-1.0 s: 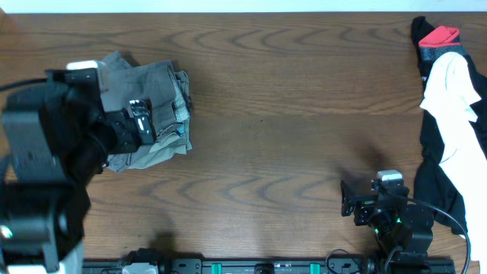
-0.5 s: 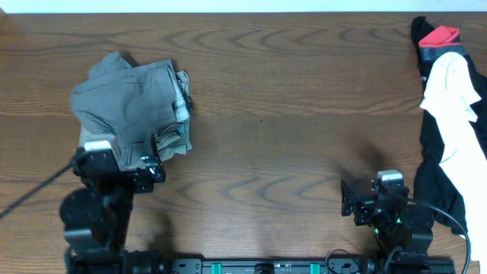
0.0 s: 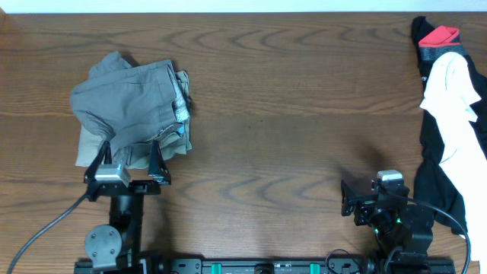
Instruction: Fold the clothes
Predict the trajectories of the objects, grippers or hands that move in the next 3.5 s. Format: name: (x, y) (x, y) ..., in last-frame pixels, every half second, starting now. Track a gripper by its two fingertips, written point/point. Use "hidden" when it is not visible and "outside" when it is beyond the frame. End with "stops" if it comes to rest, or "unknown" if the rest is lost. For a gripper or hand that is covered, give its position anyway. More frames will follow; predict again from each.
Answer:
robot's left gripper: (109, 142)/(155, 140) (125, 147)/(166, 147) (132, 154)/(170, 153) stops

